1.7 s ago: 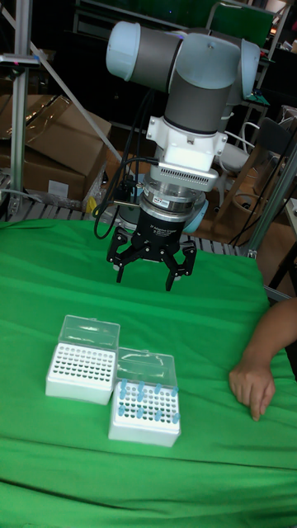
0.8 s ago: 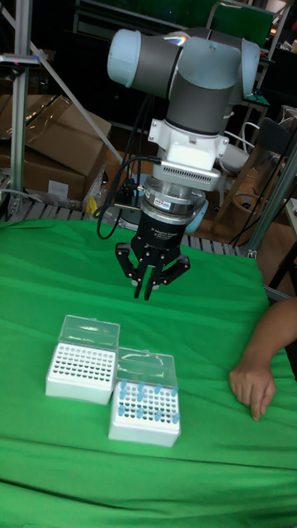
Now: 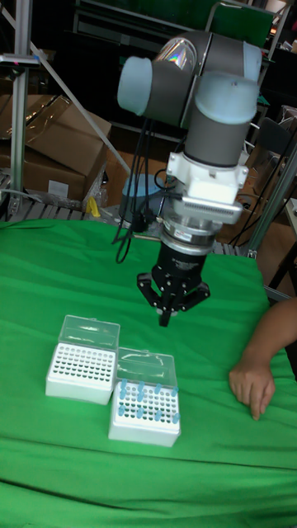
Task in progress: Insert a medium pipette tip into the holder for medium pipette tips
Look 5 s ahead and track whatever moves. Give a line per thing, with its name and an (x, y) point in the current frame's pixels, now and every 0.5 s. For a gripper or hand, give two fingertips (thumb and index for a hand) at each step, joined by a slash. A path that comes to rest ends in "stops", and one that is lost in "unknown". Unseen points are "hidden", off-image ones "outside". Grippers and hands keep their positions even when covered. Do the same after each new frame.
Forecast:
black two-finger gripper: (161, 325)/(166, 326) (173, 339)/(178, 340) (174, 342)/(182, 342) (169, 341)/(188, 340) (166, 347)/(192, 346) (168, 367)/(193, 366) (170, 385)/(193, 384) (169, 389)/(190, 388) (169, 393)/(187, 392) (168, 396)/(185, 396) (170, 394)/(183, 394)
human hand: (262, 412)/(256, 419) (259, 404)/(252, 413) (256, 383)/(249, 387) (248, 379)/(241, 378) (243, 381)/(237, 376) (245, 383)/(238, 377) (247, 385)/(239, 377) stops

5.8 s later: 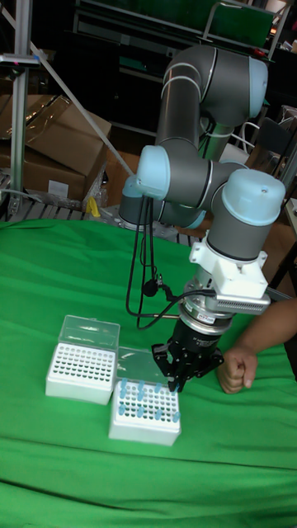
white pipette tip holder with clear lid: (83, 361) (83, 361) (87, 362) (96, 367) (108, 369) (121, 371) (133, 374) (132, 376) stops
white lidded box stocked with blue tips: (145, 397) (145, 394) (149, 395) (157, 399) (169, 401) (181, 403) (194, 405) stops
blue pipette tip: (175, 390) (178, 376) (173, 361) (158, 346) (147, 342) (138, 342) (128, 341) (122, 343) (118, 345) (118, 347) (117, 349)
blue pipette tip: (176, 417) (176, 414) (179, 414) (186, 419) (199, 422) (212, 424) (225, 427) stops
black two-finger gripper: (172, 391)/(179, 392) (175, 374)/(183, 375) (172, 357)/(179, 358) (157, 340)/(165, 341) (147, 337)/(154, 338) (137, 337)/(144, 338) (127, 337)/(135, 338) (120, 339)/(128, 340) (116, 341)/(124, 342) (116, 343)/(123, 344) (116, 344)/(123, 345)
human hand: (248, 386)/(240, 379) (248, 383)/(240, 378) (220, 375)/(212, 372) (151, 359)/(144, 359) (146, 358)/(139, 358) (156, 360)/(150, 361) (167, 363)/(161, 364) (166, 365)/(161, 366) stops

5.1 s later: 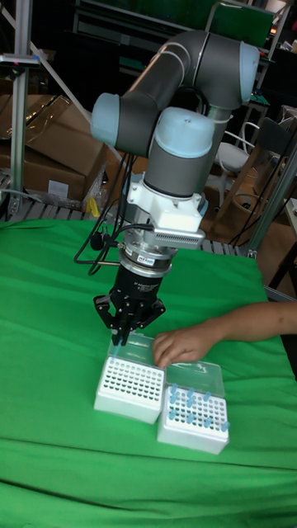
white pipette tip holder with clear lid: (132, 378) (132, 378) (117, 375) (102, 372) (93, 372) (90, 372) (87, 367) (85, 364) (82, 366) stops
white lidded box stocked with blue tips: (194, 405) (194, 405) (179, 402) (164, 399) (157, 396) (156, 393) (152, 389) (149, 387) stops
blue pipette tip: (117, 349) (117, 352) (100, 353) (82, 354) (72, 357) (67, 359) (65, 350) (63, 346) (60, 350) (60, 351) (61, 352)
blue pipette tip: (225, 427) (226, 427) (210, 423) (194, 419) (188, 415) (187, 409) (183, 402) (179, 400) (176, 406) (176, 406) (178, 405)
black two-finger gripper: (116, 345)/(123, 346) (116, 348)/(127, 348) (129, 353)/(143, 353) (143, 359)/(160, 358) (159, 370)/(175, 370) (171, 383)/(187, 384) (169, 389)/(185, 389) (167, 390)/(183, 391) (164, 384)/(181, 385) (165, 389)/(182, 390) (168, 400)/(185, 400)
human hand: (166, 366)/(161, 367) (166, 366)/(161, 367) (151, 362)/(146, 364) (136, 359)/(131, 361) (127, 358)/(122, 360) (122, 356)/(117, 359) (119, 352)/(115, 355) (118, 350)/(113, 353) stops

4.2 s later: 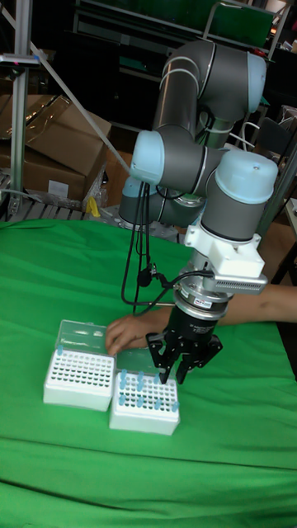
blue pipette tip: (175, 407) (177, 406) (179, 404) (179, 404) (179, 405) (178, 405) (177, 406) (177, 406) (178, 403) (180, 396) (179, 395)
black two-finger gripper: (163, 383)/(180, 384) (166, 394)/(183, 394) (169, 404)/(187, 404) (169, 404)/(187, 404) (169, 404)/(187, 404) (170, 406)/(187, 406) (171, 409)/(187, 408) (172, 411)/(184, 411) (174, 408)/(182, 409) (177, 399)/(184, 399) (177, 396)/(184, 397)

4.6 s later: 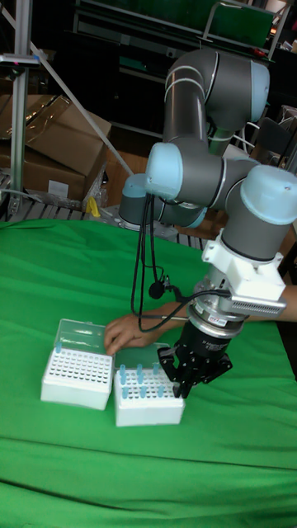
white pipette tip holder with clear lid: (79, 365) (80, 365) (81, 365) (81, 365) (80, 366) (80, 367) (81, 367) (92, 366) (102, 365) (109, 364) (109, 362)
white lidded box stocked with blue tips: (148, 385) (147, 385) (146, 385) (146, 385) (145, 384) (144, 384) (146, 384) (155, 383) (165, 382) (170, 381) (170, 379)
blue pipette tip: (58, 348) (59, 348) (60, 349) (60, 350) (59, 350) (59, 351) (60, 351) (71, 350) (81, 348) (88, 346) (89, 346)
blue pipette tip: (180, 394) (179, 395) (178, 395) (176, 393) (170, 378) (164, 364) (155, 351) (136, 343) (118, 336) (106, 332) (104, 335)
black two-finger gripper: (177, 397)/(184, 398) (177, 396)/(184, 397) (178, 396)/(185, 396) (177, 392)/(184, 393) (171, 376)/(178, 376) (165, 360)/(172, 360) (157, 345)/(164, 346) (138, 338)/(145, 339) (119, 332)/(126, 332) (107, 328)/(114, 329) (105, 330)/(112, 331)
human hand: (114, 351)/(109, 354) (114, 350)/(108, 353) (114, 349)/(107, 352) (117, 349)/(110, 351) (132, 348)/(125, 348) (148, 348)/(139, 345) (159, 348)/(150, 343) (152, 349)/(145, 347) (146, 350)/(139, 352) (142, 350)/(136, 353) (143, 348)/(138, 350)

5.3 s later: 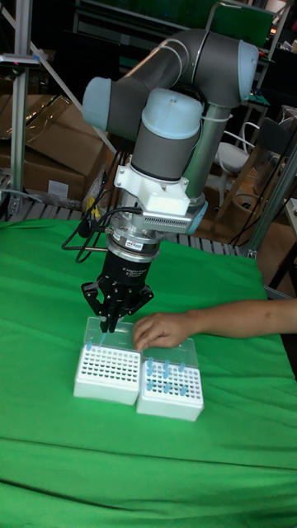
white pipette tip holder with clear lid: (110, 361) (110, 363) (111, 364) (111, 365) (111, 365) stops
blue pipette tip: (89, 345) (90, 348) (90, 350) (90, 351) (90, 351) stops
blue pipette tip: (103, 337) (101, 339) (100, 341) (99, 345) (99, 348) (98, 351) (96, 353) stops
black two-finger gripper: (104, 332)/(111, 332) (102, 334)/(109, 334) (101, 336)/(109, 336) (101, 339)/(110, 338) (101, 341)/(111, 340) (108, 344)/(119, 343) (120, 347)/(134, 346) (146, 359)/(160, 358) (175, 375)/(189, 376) (180, 386)/(193, 386) (184, 396)/(197, 396)
human hand: (143, 348)/(138, 349) (144, 349)/(139, 350) (144, 350)/(139, 351) (144, 350)/(139, 352) (144, 351)/(139, 353) (144, 351)/(138, 353) stops

